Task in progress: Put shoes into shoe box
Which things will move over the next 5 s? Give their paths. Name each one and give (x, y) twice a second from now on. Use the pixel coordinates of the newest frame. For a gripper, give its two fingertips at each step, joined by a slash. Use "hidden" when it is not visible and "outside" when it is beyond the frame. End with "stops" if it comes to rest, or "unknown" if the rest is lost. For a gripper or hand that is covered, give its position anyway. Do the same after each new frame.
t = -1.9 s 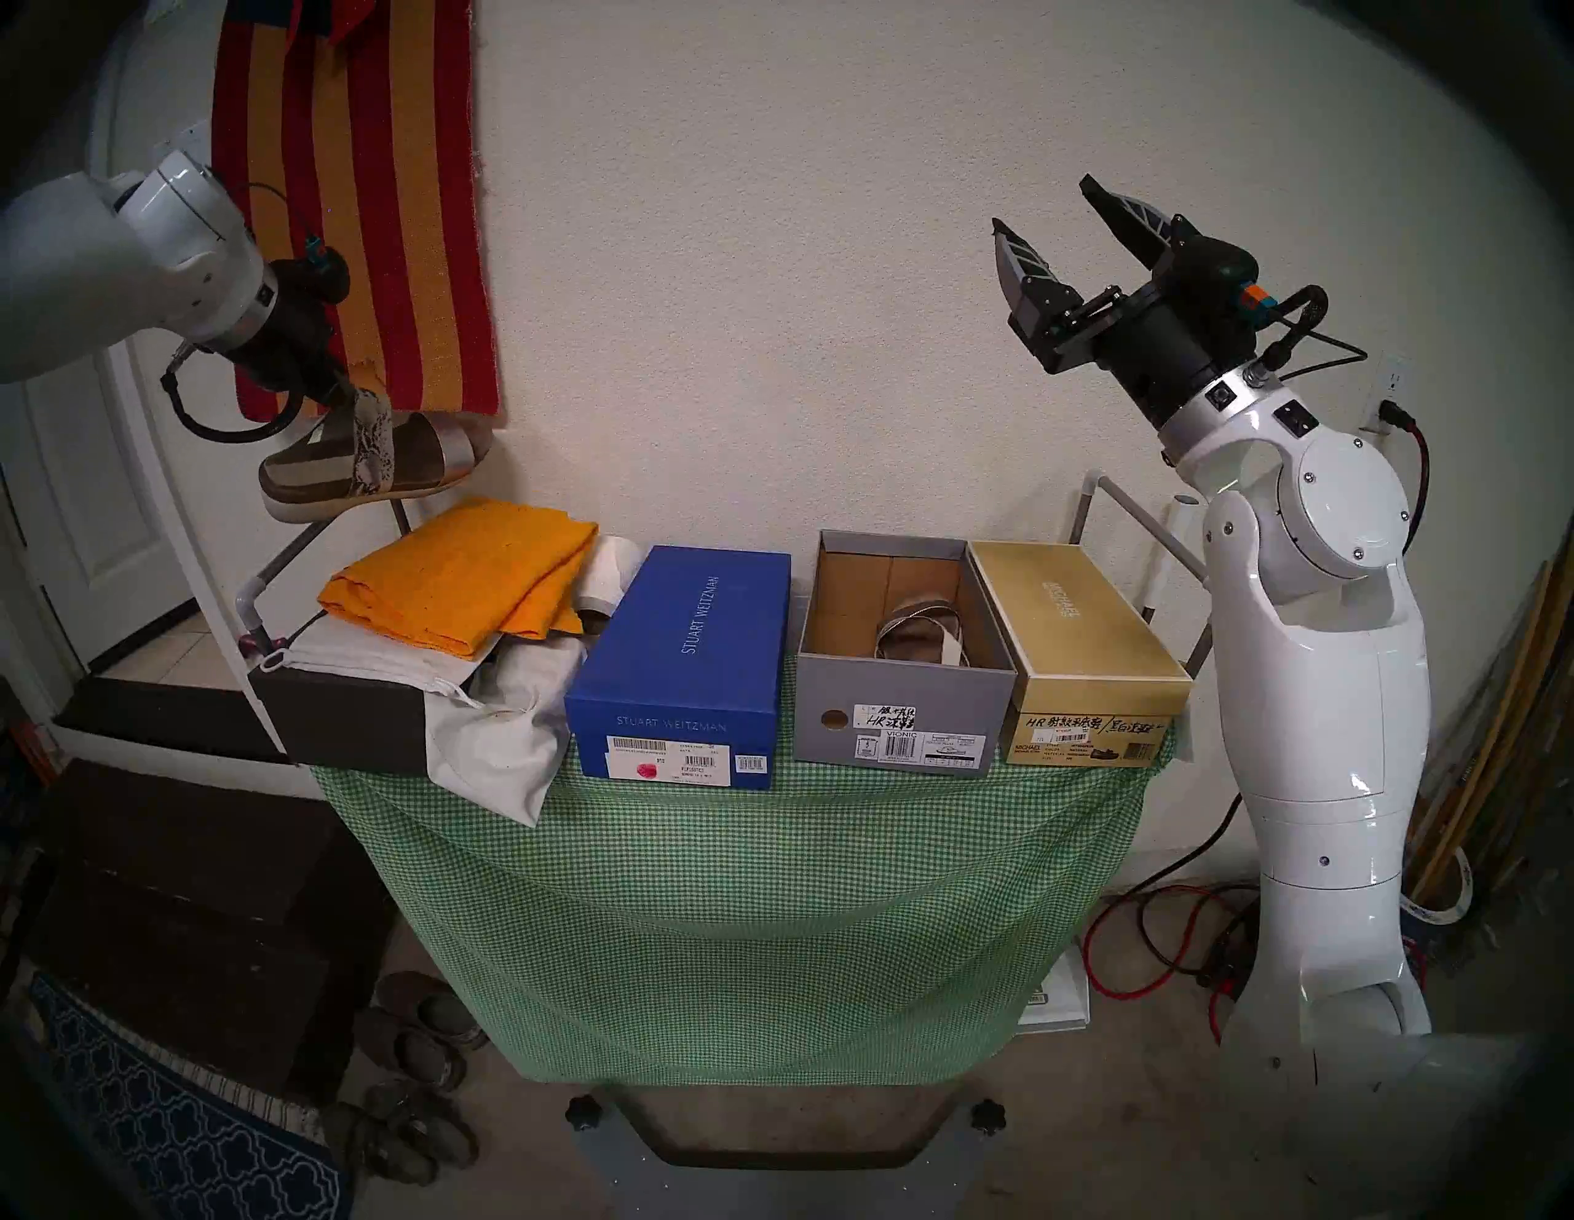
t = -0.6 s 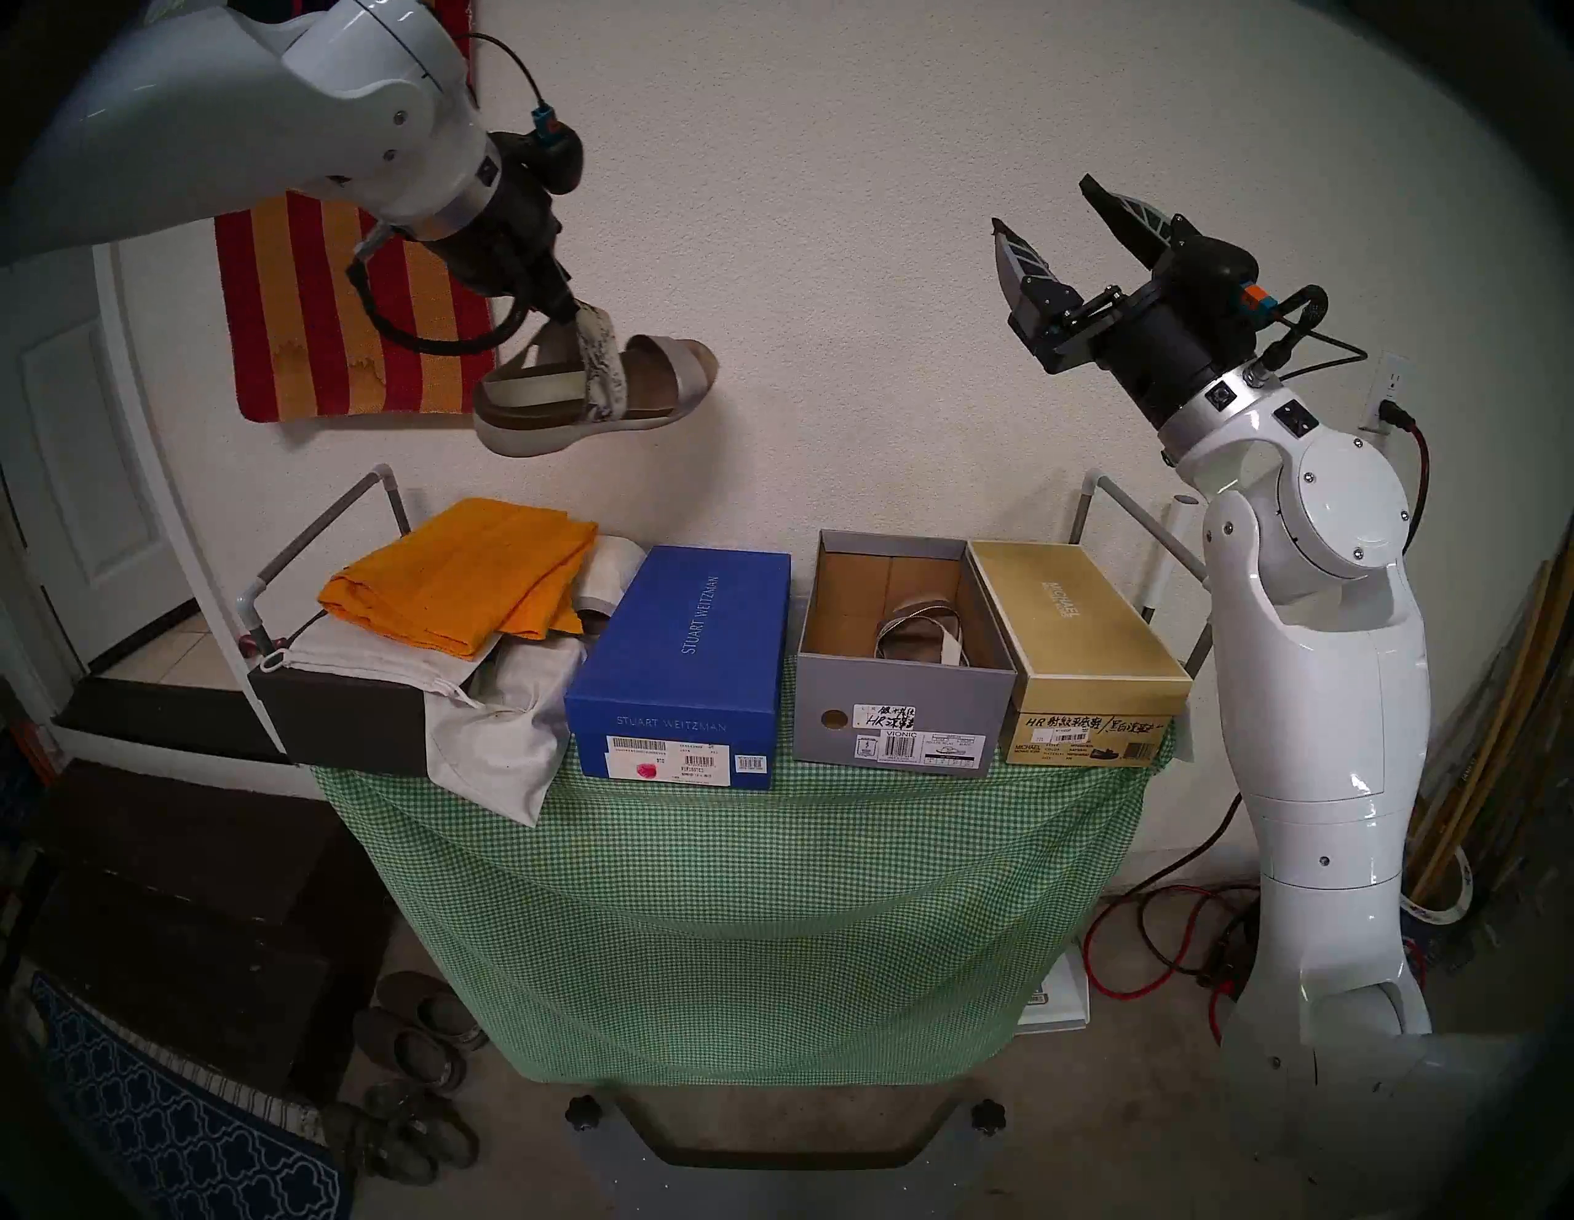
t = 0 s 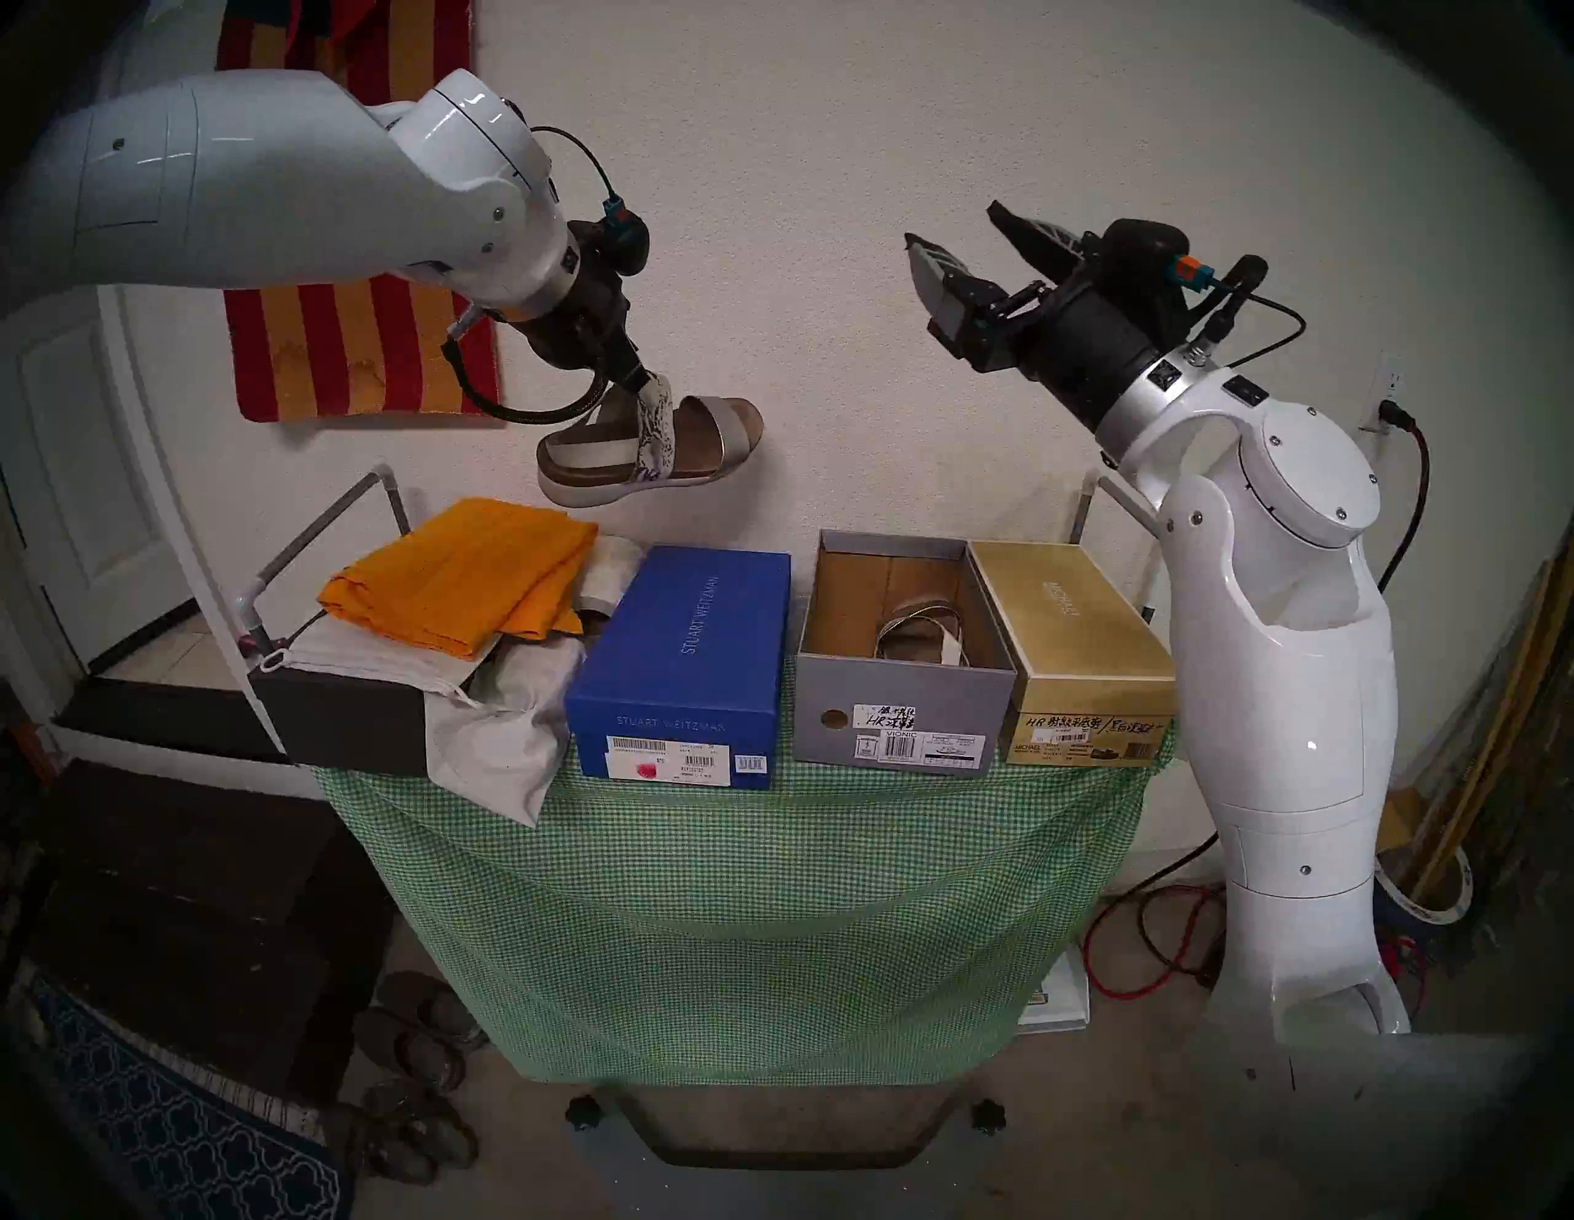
beige strappy sandal: (649, 448) (691, 423) (712, 404) (701, 393) (691, 381) (696, 380) (701, 379) (719, 367) (758, 337) (826, 294) (918, 273)
robot's left gripper: (629, 366)/(631, 368) (673, 328)/(674, 330) (689, 303)/(691, 306) (678, 289)/(680, 291) (676, 281)/(678, 283) (676, 278)/(678, 280) (676, 277)/(678, 280) (677, 274)/(679, 277) (659, 279)/(711, 359) (611, 298)/(661, 381) (579, 314)/(631, 394)
robot's right gripper: (1009, 208)/(926, 231) (932, 267)/(851, 293) (924, 316)/(847, 337) (876, 331)/(798, 350) (837, 316)/(756, 334) (848, 342)/(773, 354) (821, 333)/(744, 346) (783, 325)/(780, 325) (830, 263)/(827, 263) (842, 194)/(838, 196) (987, 155)/(984, 157)

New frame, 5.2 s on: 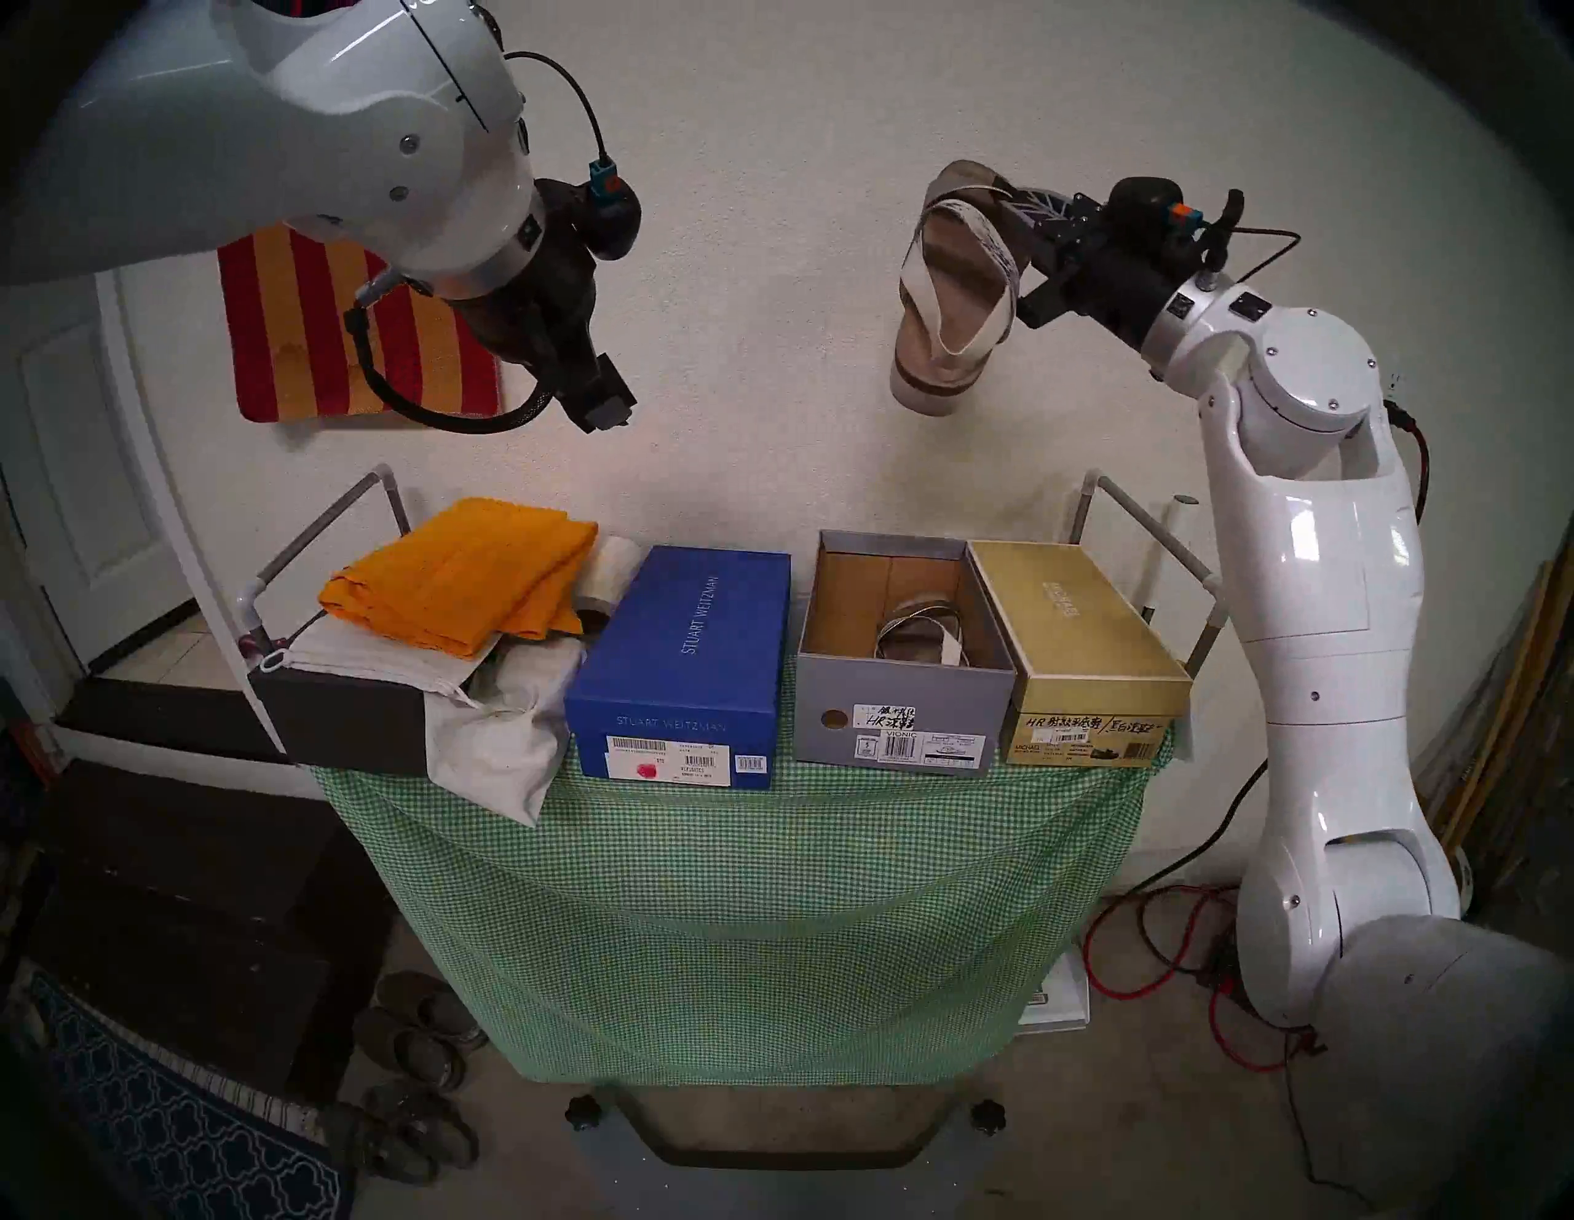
beige strappy sandal: (954, 288) (976, 401) (957, 546) (936, 568) (916, 590) (895, 612) (872, 630) (854, 652) stops
robot's right gripper: (1008, 179)/(1005, 181) (985, 297)/(983, 299) (949, 438)/(948, 441) (900, 443)/(898, 446) (892, 516)/(891, 519) (891, 534)/(891, 536) (861, 560)/(861, 563) (849, 589)/(847, 602) (880, 481)/(866, 548) (916, 376)/(894, 439) (1071, 40)/(1018, 76)

